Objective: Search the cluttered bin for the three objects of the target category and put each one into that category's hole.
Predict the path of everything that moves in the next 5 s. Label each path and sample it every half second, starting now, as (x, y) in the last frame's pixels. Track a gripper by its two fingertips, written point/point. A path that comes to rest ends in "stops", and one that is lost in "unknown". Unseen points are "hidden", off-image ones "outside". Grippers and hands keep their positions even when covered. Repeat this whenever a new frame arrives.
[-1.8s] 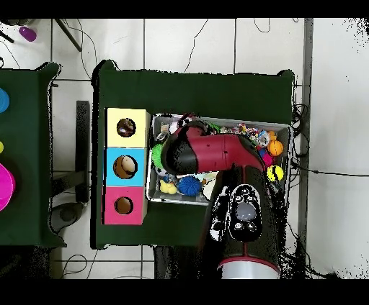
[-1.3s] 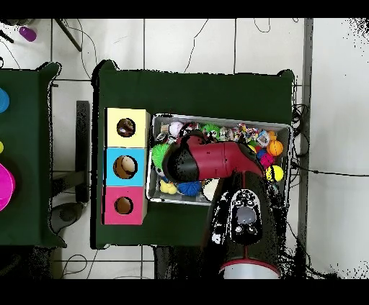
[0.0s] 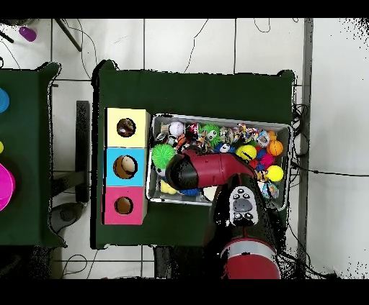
multicolored patterned fabric piece: (202, 143) (202, 143) (202, 143) (203, 141) (205, 134) (208, 125) (209, 118) (213, 125) stops
light blue cloth: hidden hidden hidden hidden hidden (197, 155) (197, 148) (197, 146) (197, 145) (199, 145) (201, 145)
gripper: (195, 144)/(204, 149) (195, 147)/(202, 151) (198, 150)/(198, 150) (196, 147)/(196, 147) (202, 140)/(202, 140) (202, 128)/(202, 128) (196, 121)/(207, 127) (194, 121)/(206, 127) (194, 114)/(205, 119) (205, 115)/(216, 120) (206, 117)/(217, 121)

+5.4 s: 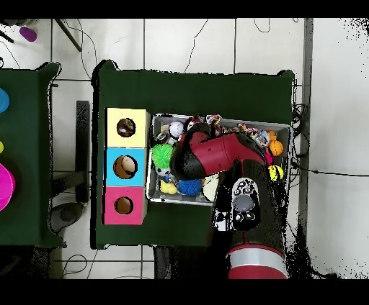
gripper: (201, 113)/(213, 117) (191, 106)/(203, 108) (192, 108)/(204, 110) (209, 110)/(221, 114) (212, 109)/(224, 114) (208, 111)/(219, 116) (207, 120)/(218, 125) (203, 132)/(214, 137) (197, 136)/(207, 141) (185, 128)/(196, 131) (186, 119)/(198, 122)

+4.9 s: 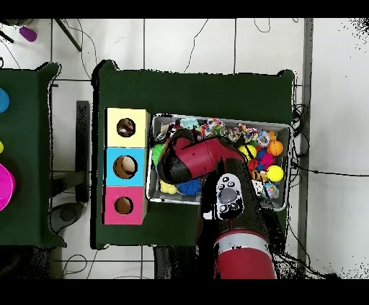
gripper: (184, 121)/(195, 124) (191, 116)/(202, 119) (195, 110)/(207, 113) (201, 109)/(213, 112) (209, 112)/(220, 114) (211, 115)/(223, 118) (214, 118)/(226, 120) (224, 119)/(226, 119) (223, 119)/(223, 119) (216, 117)/(223, 119) (214, 114)/(225, 118)

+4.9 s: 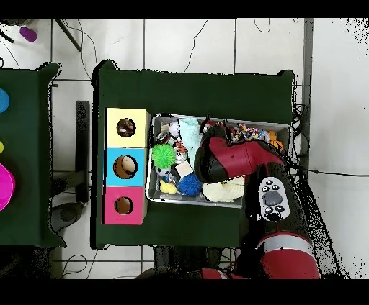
multicolored patterned fabric piece: (218, 132) (218, 132) (218, 133) (220, 136) (219, 137) (217, 137) (210, 132) (215, 120) (219, 112) (212, 111) (189, 119)
gripper: (214, 115)/(224, 118) (214, 114)/(225, 117) (211, 123)/(222, 126) (214, 135)/(224, 140) (216, 139)/(219, 140) (215, 139)/(215, 139) (209, 133)/(209, 133) (216, 121)/(216, 121) (219, 112)/(219, 112) (213, 112)/(213, 112) (188, 122)/(188, 122)

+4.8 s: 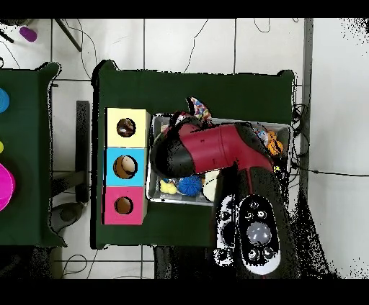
multicolored patterned fabric piece: (200, 113) (174, 127) hidden hidden hidden hidden hidden hidden (129, 119) (128, 110) (131, 104)
gripper: (198, 116)/(198, 116) (176, 132)/(176, 132) (157, 136)/(157, 136) (146, 131)/(146, 131) (145, 130)/(145, 130) (143, 131)/(143, 131) (140, 129)/(140, 129) (136, 126)/(136, 126) (130, 120)/(130, 120) (128, 111)/(128, 111) (131, 105)/(131, 105)

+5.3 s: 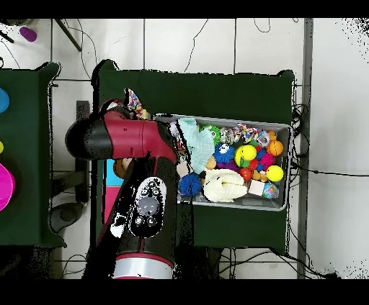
multicolored patterned fabric piece: (135, 105) (136, 113) (135, 114) (131, 114) (130, 117) (132, 121) (132, 121) (131, 121) (129, 122) (127, 125) (126, 127)
gripper: (134, 107)/(134, 107) (136, 115)/(136, 115) (134, 116)/(134, 116) (130, 117)/(130, 117) (129, 120)/(129, 120) (131, 125)/(131, 125) (131, 126)/(131, 126) (131, 127)/(131, 127) (128, 130)/(128, 130) (124, 132)/(124, 132) (128, 128)/(128, 128)

